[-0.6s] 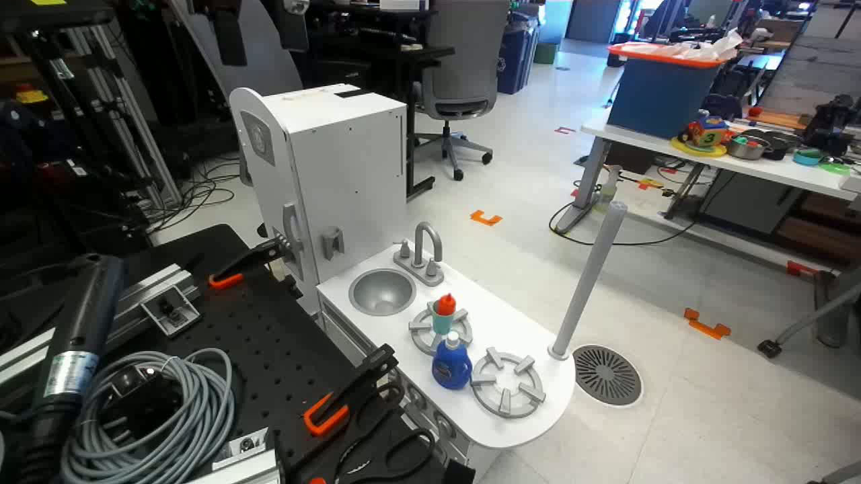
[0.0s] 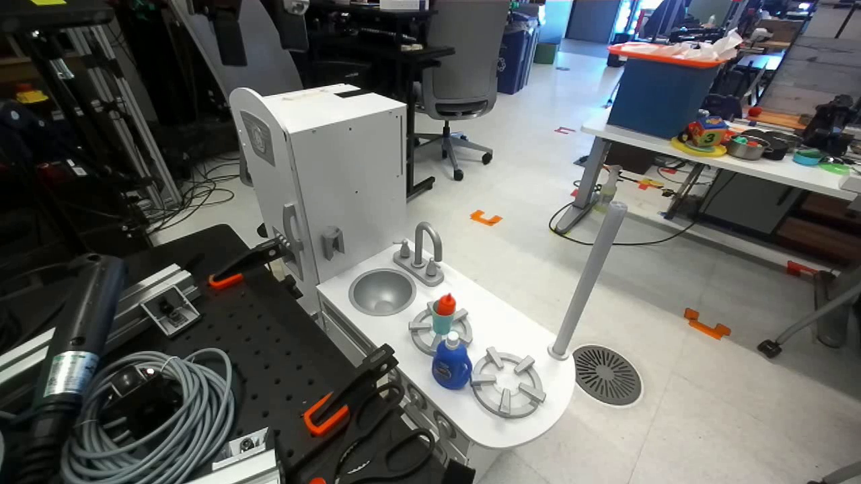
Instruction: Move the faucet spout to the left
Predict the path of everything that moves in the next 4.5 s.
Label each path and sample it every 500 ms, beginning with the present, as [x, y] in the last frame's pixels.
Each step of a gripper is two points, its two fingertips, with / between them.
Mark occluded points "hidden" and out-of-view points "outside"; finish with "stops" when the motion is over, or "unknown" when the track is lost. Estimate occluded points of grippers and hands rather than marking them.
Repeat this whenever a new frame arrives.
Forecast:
gray curved faucet spout: [428, 242] [428, 242] [428, 242] [428, 242] [428, 242] [428, 242] [422, 244] [414, 244] [408, 244] [405, 242]
gripper: [298, 48]/[242, 64] [356, 94]/[307, 99] [423, 193]/[380, 189] [461, 241]/[424, 233] [449, 257]/[413, 255] [445, 252]/[410, 256] [436, 250]/[401, 254] [413, 249]/[377, 248] [406, 247]/[371, 241] [397, 244]/[364, 232]

